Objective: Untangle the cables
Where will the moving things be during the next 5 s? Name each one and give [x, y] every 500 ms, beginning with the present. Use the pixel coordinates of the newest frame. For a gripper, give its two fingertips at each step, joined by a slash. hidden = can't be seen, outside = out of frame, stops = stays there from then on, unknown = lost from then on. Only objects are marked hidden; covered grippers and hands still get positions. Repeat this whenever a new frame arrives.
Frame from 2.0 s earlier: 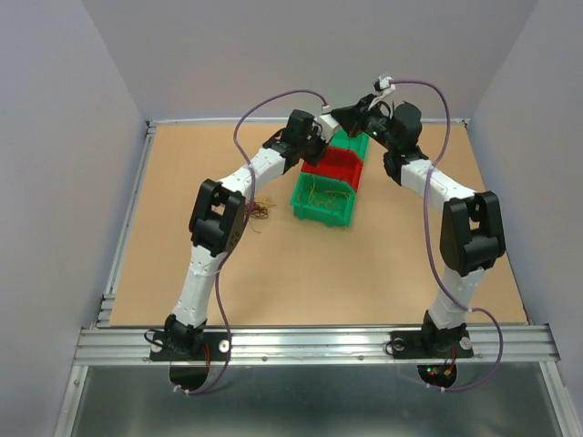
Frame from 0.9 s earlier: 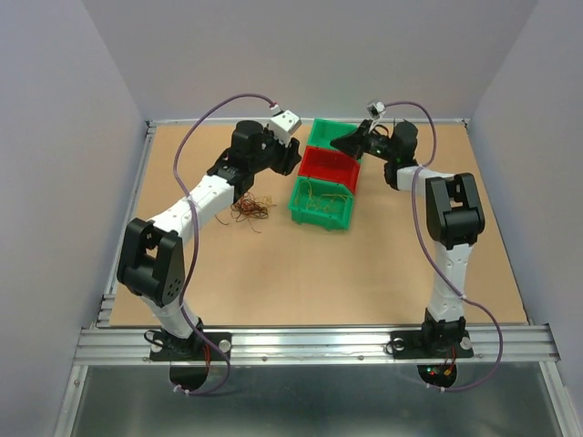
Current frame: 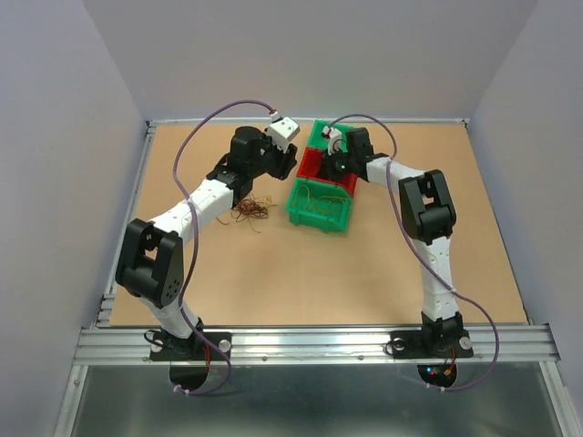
row of joined green, red and green bins: [324, 177] [315, 194] stops
long dark brown cable: [249, 209] [249, 209] [249, 209] [249, 209] [249, 209] [249, 209] [249, 209] [249, 209] [249, 206] [251, 187] [251, 186]
short dark brown cable: [251, 209] [251, 209] [251, 209] [251, 209] [251, 209] [251, 209] [251, 209] [251, 209] [252, 206] [255, 190] [255, 190]
thin yellow cable: [257, 206] [257, 206] [257, 206] [257, 206] [257, 206] [257, 206] [257, 206] [257, 206] [256, 202] [253, 182] [254, 181]
thin red cable: [249, 206] [249, 206] [249, 206] [249, 206] [249, 206] [249, 206] [249, 206] [249, 206] [249, 203] [251, 189] [252, 190]
robot's left gripper: [284, 153]/[296, 162] [262, 152]/[279, 164] [244, 180]/[267, 198] [240, 185]/[262, 202] [235, 186]/[258, 203] [234, 186]/[257, 203] [234, 187]/[257, 204] [234, 187]/[256, 205] [243, 199]/[255, 209] [236, 182]/[236, 182] [238, 179]/[238, 179]
robot's right gripper: [315, 180]/[315, 180] [303, 193]/[305, 192] [305, 186]/[315, 178] [308, 184]/[320, 176] [312, 179]/[312, 179] [303, 195]/[303, 195] [302, 182]/[306, 178] [300, 169]/[313, 158] [306, 177]/[321, 164] [301, 194]/[312, 176] [280, 199]/[286, 181]

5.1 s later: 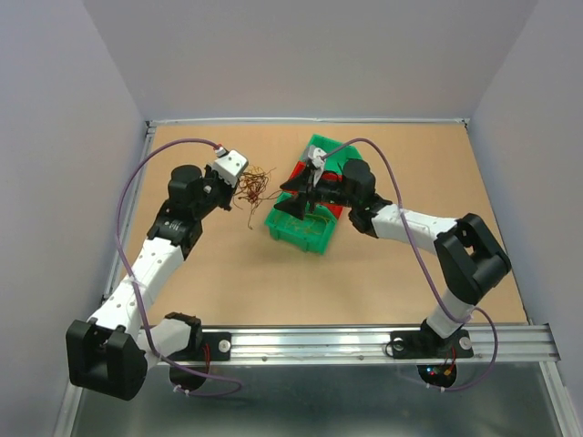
long dark brown cable: [251, 187] [253, 191] [254, 192] [256, 188] [258, 179] [240, 169] [179, 167] [132, 176] [173, 174] [184, 174] [177, 176]
short dark brown cable: [255, 191] [256, 195] [257, 195] [261, 189] [267, 179] [267, 170] [268, 162] [368, 143] [347, 153] [335, 147] [332, 160]
thin yellow cable: [254, 181] [256, 187] [257, 188] [258, 185] [261, 177] [248, 171] [186, 170] [134, 181] [187, 173] [196, 178] [181, 180]
thin red cable: [252, 191] [253, 197] [255, 197] [258, 192] [263, 182] [255, 176] [197, 172] [135, 184] [194, 184] [197, 185] [180, 182]
robot's left gripper: [239, 180]/[239, 180] [243, 184]/[243, 184] [245, 186]/[245, 186] [244, 186]/[244, 186] [236, 181]/[236, 181] [206, 170]/[206, 170] [142, 166]/[142, 166] [130, 168]/[130, 168] [148, 166]/[148, 166] [165, 164]/[165, 164] [171, 165]/[171, 165]
robot's right gripper: [274, 205]/[279, 187] [266, 194]/[272, 183] [267, 184]/[269, 181] [269, 179]/[269, 179] [286, 166]/[286, 166] [295, 161]/[295, 161] [306, 157]/[306, 157] [375, 140]/[375, 140] [364, 142]/[364, 142] [349, 133]/[349, 133] [345, 153]/[345, 153]

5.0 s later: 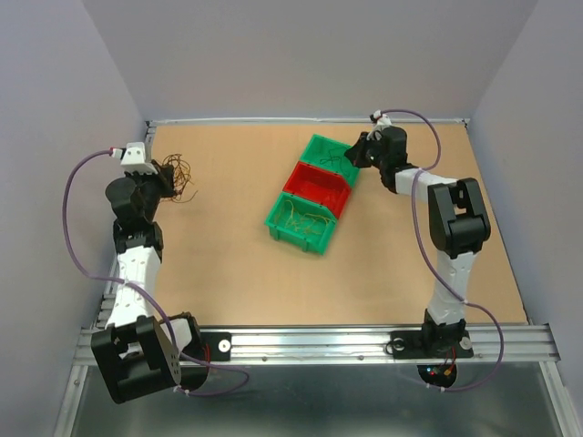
long dark brown cable: [177, 176] [200, 180] [211, 187] [224, 201] [240, 211] [238, 208] [215, 182] [179, 152] [177, 147] [200, 151] [187, 161]
thin yellow cable: [181, 180] [213, 183] [219, 189] [231, 204] [248, 217] [242, 211] [224, 206] [200, 201] [209, 203] [255, 210] [306, 234]
thin red cable: [179, 182] [210, 191] [213, 194] [224, 209] [243, 222] [240, 213] [222, 203] [198, 188] [204, 189] [241, 189] [223, 202]
robot's left gripper: [171, 165]/[171, 165] [182, 165]/[182, 165] [197, 171]/[197, 171] [214, 180]/[214, 180] [223, 186]/[223, 186] [229, 193]/[229, 193] [191, 122]/[191, 122] [154, 93]/[154, 93] [137, 80]/[137, 80] [150, 102]/[150, 102] [142, 122]/[142, 122]
robot's right gripper: [345, 153]/[345, 153] [344, 162]/[352, 161] [332, 167]/[345, 160] [280, 198]/[286, 183] [254, 220]/[257, 198] [237, 214]/[237, 214] [226, 214]/[226, 213] [205, 215]/[205, 215] [213, 218]/[213, 218] [260, 221]/[260, 221] [306, 237]/[306, 237]

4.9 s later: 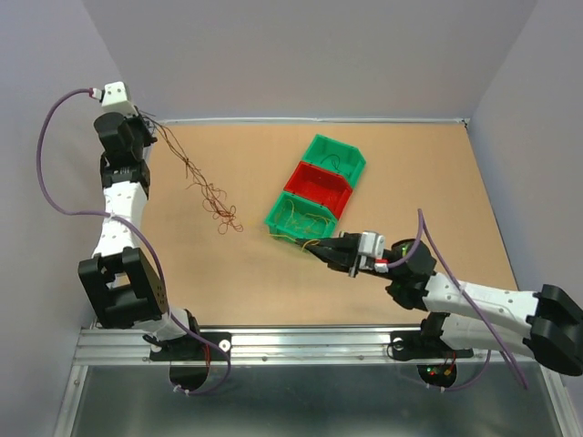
long dark brown cable: [183, 161] [202, 159] [179, 167] [197, 166] [208, 171] [210, 174] [210, 174] [212, 174] [215, 174] [219, 172] [230, 180]
thin yellow cable: [297, 240] [342, 209] [417, 219] [347, 214] [301, 204] [303, 212] [306, 219] stops
thin red cable: [220, 208] [239, 180] [197, 188] [210, 189] [216, 194] [217, 197] [218, 198] [218, 198] [220, 197] [226, 197] [241, 208]
robot's left gripper: [141, 121]/[141, 121] [154, 142]/[154, 142] [146, 145]/[146, 145] [173, 144]/[173, 144] [186, 146]/[186, 146] [188, 143]/[188, 143] [190, 143]/[190, 143] [191, 143]/[191, 143] [197, 144]/[197, 144] [202, 142]/[202, 142] [209, 149]/[209, 149]
robot's right gripper: [295, 238]/[295, 238] [372, 215]/[372, 215] [429, 211]/[429, 211] [343, 208]/[343, 208] [301, 195]/[301, 195] [290, 183]/[290, 183] [300, 213]/[300, 213] [302, 222]/[303, 221] [292, 208]/[303, 194] [278, 214]/[288, 193] [249, 216]/[258, 199]

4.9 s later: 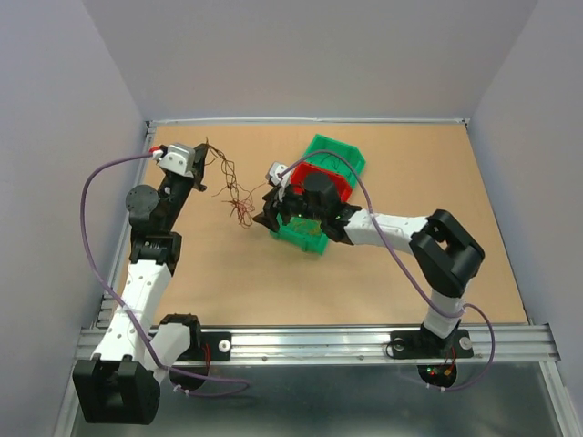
long dark brown cable: [230, 178] [230, 186] [227, 184] [211, 177] [192, 178] [185, 184] [172, 200] [170, 204] [180, 197] [194, 194] [225, 206]
thin red cable: [241, 207] [239, 213] [248, 210] [271, 195] [348, 192] [382, 197] [420, 210] [402, 233] [334, 259] [284, 283] [288, 296]
robot's left gripper: [206, 145]/[206, 145] [214, 156]/[214, 156] [196, 150]/[196, 150] [157, 155]/[157, 155] [130, 161]/[130, 161] [124, 163]/[124, 163] [113, 165]/[113, 165] [111, 165]/[111, 165] [147, 139]/[147, 139] [173, 148]/[173, 148] [220, 168]/[220, 168]
robot's right gripper: [252, 217]/[261, 199] [238, 205]/[245, 194] [242, 193]/[242, 193] [295, 180]/[295, 180] [380, 182]/[380, 182] [437, 193]/[437, 193] [452, 197]/[452, 197] [453, 201]/[453, 201] [309, 222]/[309, 222] [269, 268]/[271, 243] [246, 240]/[253, 214]

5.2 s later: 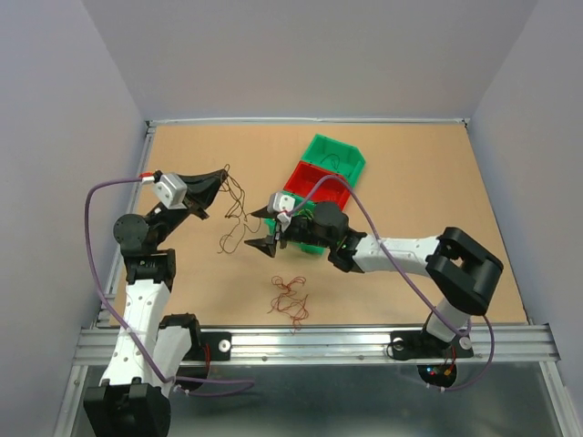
long dark brown cable: [235, 209] [238, 211] [260, 222] [264, 225] [251, 213] [228, 197] [227, 203] [230, 202] [232, 205] [230, 202] [221, 186]
robot's left gripper: [225, 171]/[225, 171] [227, 173]/[227, 173] [225, 168]/[247, 196] [229, 171]/[248, 198] [209, 160]/[236, 183] [190, 160]/[213, 169] [150, 146]/[181, 158] [165, 156]/[194, 177] [210, 167]/[223, 200] [220, 178]/[220, 178] [198, 148]/[198, 148]
robot's right gripper: [243, 239]/[250, 214] [242, 209]/[242, 209] [262, 194]/[262, 194] [264, 195]/[264, 195] [218, 136]/[218, 136] [219, 181]/[219, 181] [225, 191]/[225, 191] [236, 191]/[236, 191] [232, 194]/[232, 194] [233, 192]/[233, 192] [236, 202]/[252, 181]

